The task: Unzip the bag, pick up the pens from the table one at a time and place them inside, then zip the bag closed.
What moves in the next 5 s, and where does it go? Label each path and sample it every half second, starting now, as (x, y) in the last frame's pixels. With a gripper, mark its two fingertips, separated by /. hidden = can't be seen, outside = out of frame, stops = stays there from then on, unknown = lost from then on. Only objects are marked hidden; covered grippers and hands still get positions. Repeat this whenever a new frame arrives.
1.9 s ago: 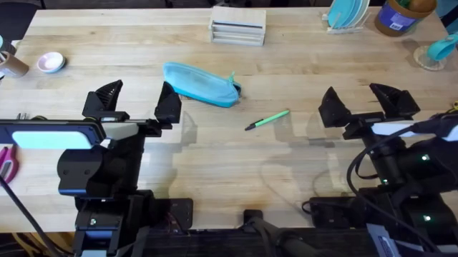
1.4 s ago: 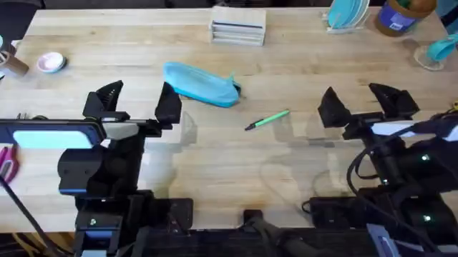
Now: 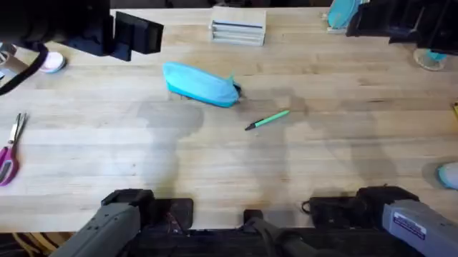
robot's left gripper: (95, 12)/(149, 30) (119, 11)/(156, 49) (122, 13)/(147, 49) (148, 34)/(163, 64) (167, 47)/(174, 77) (173, 51)/(180, 78) (174, 51)/(181, 78) (176, 59)/(182, 83) (179, 70)/(179, 70) stops
robot's right gripper: (352, 28)/(394, 36) (352, 28)/(394, 37) (346, 35)/(386, 43) (341, 39)/(380, 47) (341, 38)/(380, 46) (341, 37)/(380, 46) (341, 37)/(380, 46) (341, 36)/(380, 45) (341, 36)/(380, 44) (316, 31)/(345, 49) (255, 41)/(279, 56)

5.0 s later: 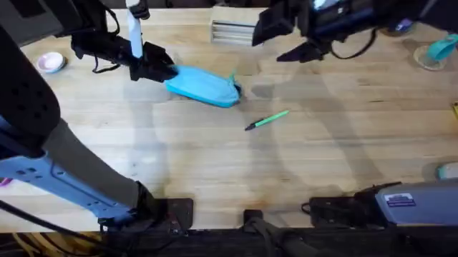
robot's right gripper: (255, 41)/(279, 56) (222, 62)/(246, 77) (212, 64)/(237, 76) (212, 70)/(232, 81) (219, 74)/(226, 78) (219, 76)/(228, 79) (223, 79)/(225, 79) (228, 73)/(228, 73) (225, 58)/(225, 58) (216, 55)/(216, 55) (202, 54)/(202, 54)

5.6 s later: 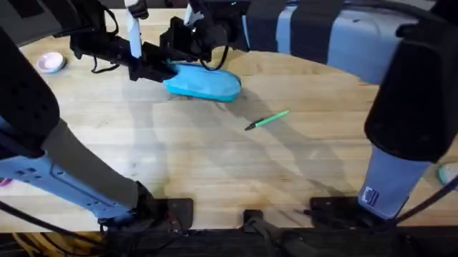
robot's left gripper: (178, 70)/(178, 70) (178, 70)/(178, 70) (178, 70)/(178, 70) (176, 60)/(181, 80) (174, 59)/(180, 84) (138, 46)/(152, 78) (133, 45)/(150, 82) stops
robot's right gripper: (167, 54)/(167, 54) (164, 49)/(169, 50) (176, 40)/(201, 42) (199, 14)/(231, 1) (204, 22)/(235, 6) (214, 26)/(214, 26) (199, 59)/(199, 59) (200, 64)/(200, 64) (203, 72)/(203, 72) (204, 78)/(204, 78) (197, 86)/(204, 74)

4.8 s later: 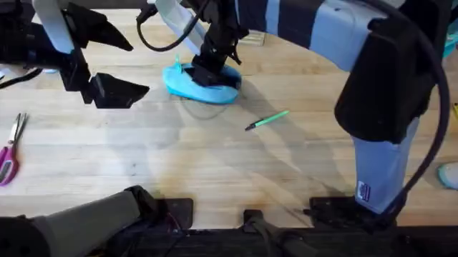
green pen with black tip: (268, 120) (268, 120) (268, 120) (268, 120) (268, 120) (268, 120) (268, 120) (268, 120) (268, 125) (262, 100) (250, 69)
robot's right gripper: (201, 81)/(202, 80) (194, 93)/(207, 69) (204, 83)/(218, 54) (238, 79)/(254, 42) (275, 77)/(312, 69) (281, 79)/(317, 92) (278, 104)/(305, 122) (280, 111)/(300, 125) (288, 117)/(288, 117) (274, 86)/(274, 86) (249, 28)/(249, 28)

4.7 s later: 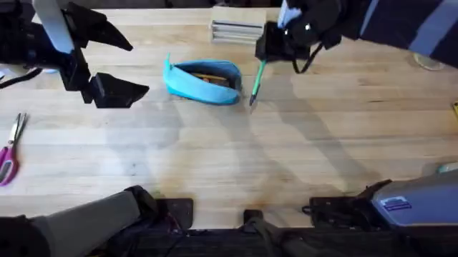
green pen with black tip: (258, 81) (245, 60) hidden hidden (206, 81) stops
robot's left gripper: (133, 47)/(149, 83) (133, 47)/(149, 83) (131, 49)/(148, 85) (131, 49)/(148, 85) (131, 49)/(148, 85) (131, 49)/(148, 86) (136, 62)/(147, 91) (150, 75)/(154, 101) (150, 65)/(158, 88) (149, 59)/(159, 81) (150, 59)/(159, 81)
robot's right gripper: (266, 56)/(266, 56) (233, 29)/(233, 29) (203, 35)/(203, 35) (195, 66)/(195, 66) (192, 77)/(196, 63) (189, 85)/(199, 55) (186, 78)/(208, 55) (176, 52)/(207, 36) (164, 49)/(197, 37) (152, 48)/(185, 41) (150, 67)/(179, 58)

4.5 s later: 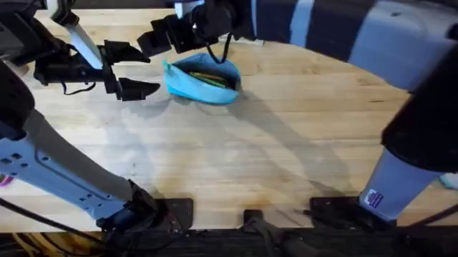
robot's left gripper: (149, 59)/(159, 81) (150, 59)/(159, 81) (150, 59)/(159, 81) (150, 59)/(159, 81) (150, 59)/(159, 80) (167, 53)/(174, 77) (176, 64)/(176, 66) (177, 65)/(177, 66) (178, 65)/(178, 65) stops
robot's right gripper: (152, 48)/(185, 41) (150, 67)/(179, 58) (159, 67)/(167, 64) (161, 61)/(161, 61) (160, 47)/(160, 47) (160, 47)/(160, 47) (161, 47)/(161, 47) (183, 52)/(183, 52) (212, 42)/(212, 42) (253, 51)/(253, 51) (265, 67)/(265, 67)

